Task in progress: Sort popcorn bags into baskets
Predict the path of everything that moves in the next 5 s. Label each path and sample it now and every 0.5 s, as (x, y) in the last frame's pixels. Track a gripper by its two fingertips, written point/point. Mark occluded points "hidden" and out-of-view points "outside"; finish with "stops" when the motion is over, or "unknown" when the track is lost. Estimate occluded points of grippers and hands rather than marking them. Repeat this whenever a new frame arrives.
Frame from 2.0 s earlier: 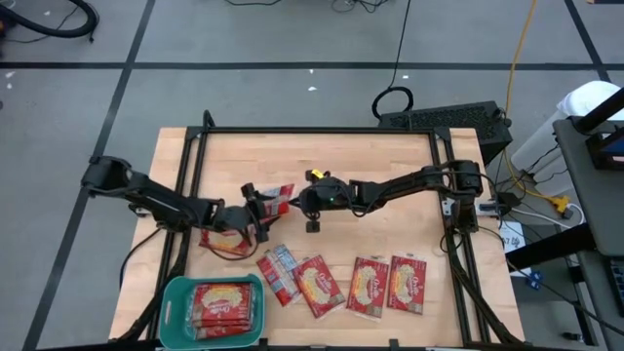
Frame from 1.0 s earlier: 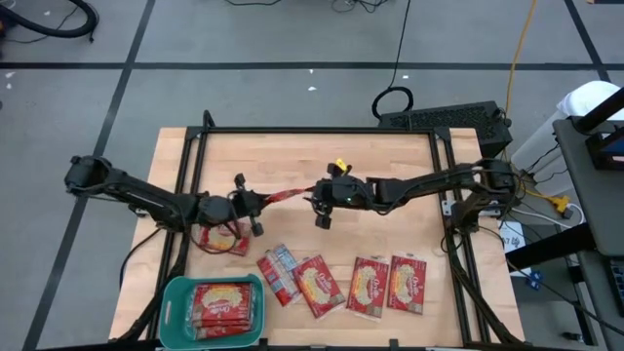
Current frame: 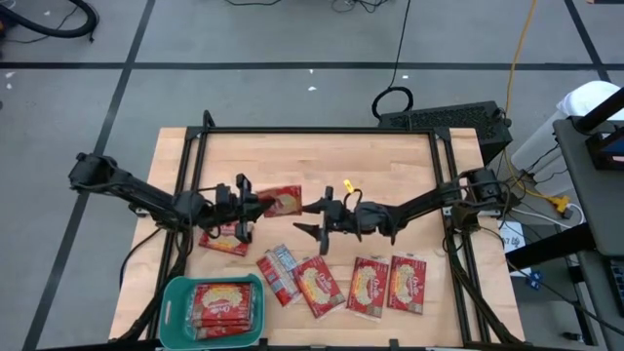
red popcorn bag: (280, 201) (281, 211) (286, 224) (291, 238) (295, 236) (294, 224) (292, 219) (291, 220) (284, 221) (265, 237) (241, 263)
robot's left gripper: (274, 198)/(274, 200) (275, 205)/(275, 210) (271, 194)/(271, 207) (258, 203)/(258, 218) (274, 241)/(271, 253) (290, 233)/(288, 240) (288, 230)/(286, 237) (286, 218)/(285, 225) (282, 224)/(282, 225) (263, 227)/(264, 229) (220, 281)/(220, 282)
robot's right gripper: (293, 223)/(295, 210) (293, 222)/(293, 221) (296, 234)/(296, 234) (312, 252)/(312, 252) (320, 240)/(320, 240) (318, 230)/(318, 230) (317, 229)/(316, 229) (315, 231)/(314, 231) (311, 231)/(310, 230) (312, 225)/(309, 217) (318, 245)/(317, 235)

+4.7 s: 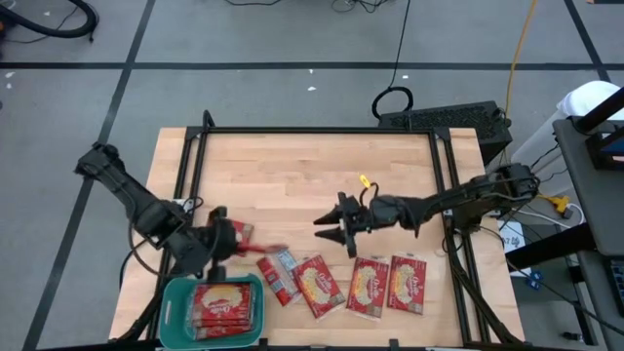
red popcorn bag: (255, 248) (231, 274) (217, 291) (219, 295) (220, 298) stops
red popcorn bag: (225, 237) (225, 237) (225, 237) (225, 237) (225, 237) (225, 237) (225, 237) (225, 237) (225, 237) (258, 222) (270, 219)
robot's left gripper: (247, 249)/(247, 250) (211, 296)/(211, 297) (211, 290)/(211, 292) (212, 292)/(212, 295) (213, 297)/(212, 308) (244, 273)/(244, 284) (278, 237)/(278, 246) (243, 217)/(246, 225) (217, 224)/(223, 230) (262, 211)/(265, 218) (268, 206)/(271, 213)
robot's right gripper: (314, 232)/(313, 222) (319, 248)/(318, 237) (320, 249)/(319, 239) (319, 247)/(318, 237) (319, 248)/(318, 237) (320, 249)/(320, 238) (329, 262)/(330, 252) (315, 246)/(317, 236) (310, 226)/(312, 216) (310, 223)/(312, 213) (310, 210)/(314, 202)

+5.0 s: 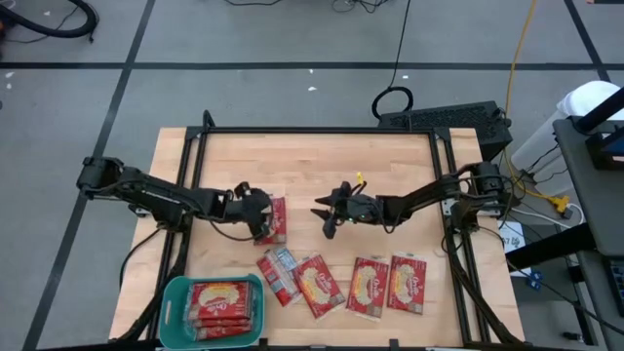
red popcorn bag: (270, 219) (271, 219) (271, 219) (272, 219) (279, 220) (278, 220) (277, 216) (280, 209) (281, 209) (282, 214) (283, 219)
robot's left gripper: (268, 206)/(271, 213) (264, 203)/(268, 209) (269, 200)/(272, 206) (266, 201)/(270, 207) (279, 201)/(281, 209) (281, 201)/(283, 208) (282, 191)/(284, 199) (276, 200)/(279, 212) (287, 205)/(290, 217) (285, 213)/(285, 214) (278, 217)/(278, 219)
robot's right gripper: (310, 210)/(314, 202) (304, 206)/(308, 197) (301, 222)/(303, 213) (294, 219)/(293, 209) (303, 215)/(298, 203) (297, 216)/(293, 209) (296, 205)/(296, 204) (300, 200)/(300, 200) (298, 209)/(298, 209) (300, 214)/(301, 211) (293, 228)/(294, 214)

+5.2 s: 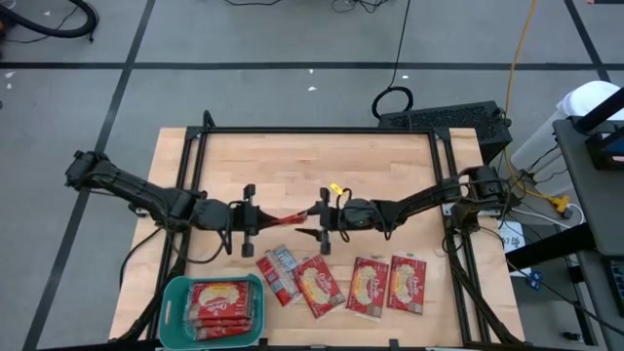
red popcorn bag: (284, 220) (285, 231) (283, 229) (282, 226) (282, 225) (269, 237) (234, 270) (221, 285) (218, 291) stops
robot's left gripper: (281, 221)/(281, 222) (279, 230)/(278, 232) (279, 224)/(279, 234) (281, 216)/(280, 226) (281, 219)/(280, 227) (274, 232)/(274, 233) (232, 269)/(232, 271) (217, 295)/(217, 296) (211, 306)/(211, 308) (211, 304)/(211, 306) (213, 308)/(213, 312)
robot's right gripper: (294, 229)/(294, 216) (297, 236)/(297, 234) (300, 231)/(300, 230) (301, 228)/(301, 228) (302, 224)/(302, 224) (302, 229)/(302, 228) (305, 236)/(305, 228) stops

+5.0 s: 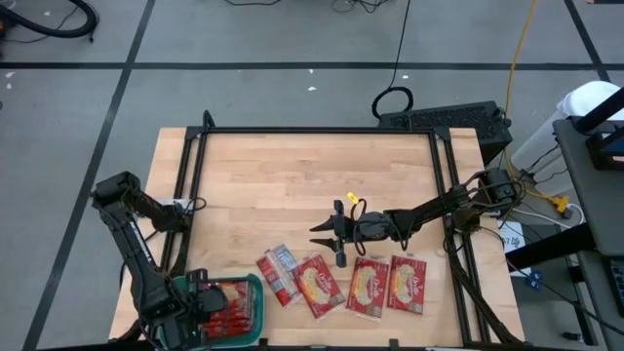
robot's left gripper: (213, 308)/(213, 312) (221, 307)/(221, 321) (219, 311)/(219, 328) (219, 307)/(218, 323) (218, 308)/(217, 332) (221, 305)/(222, 314) (222, 316)/(222, 318) (241, 293)/(241, 295) (267, 281)/(267, 283) stops
robot's right gripper: (309, 239)/(309, 230) (309, 239)/(309, 231) (309, 239)/(309, 231) (309, 241)/(309, 232) (309, 241)/(309, 232) (312, 254)/(311, 245) (312, 255)/(312, 246) (318, 268)/(318, 260) (326, 279)/(328, 269) (315, 254)/(320, 247) (316, 264)/(320, 258)

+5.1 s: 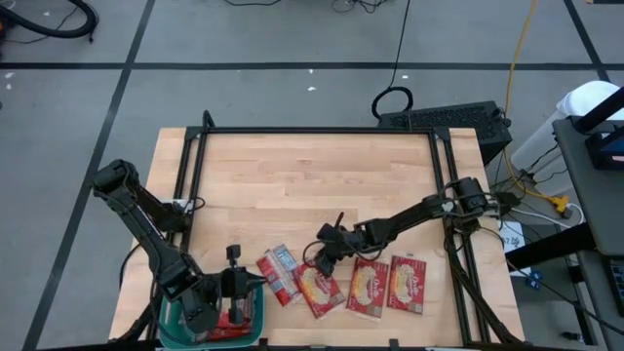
red popcorn bag: (318, 287) (314, 283) (307, 266) (303, 247) (302, 238) (303, 237) (302, 239) (302, 239) (306, 234) (311, 229) (309, 224)
robot's left gripper: (268, 279)/(268, 281) (272, 272)/(272, 274) (286, 250)/(290, 265) (294, 227)/(299, 245) (297, 238)/(297, 240) (294, 238)/(295, 239) (297, 239)/(297, 241) (297, 240)/(297, 242) (289, 223)/(291, 235) (279, 223)/(282, 234) (279, 231)/(281, 241)
robot's right gripper: (317, 262)/(319, 259) (309, 253)/(309, 253) (307, 245)/(307, 245) (309, 239)/(309, 239) (309, 231)/(309, 231) (317, 243)/(319, 234) (309, 241)/(310, 228) (302, 240)/(303, 238) (312, 229)/(312, 229) (324, 225)/(324, 224) (325, 225)/(325, 224)

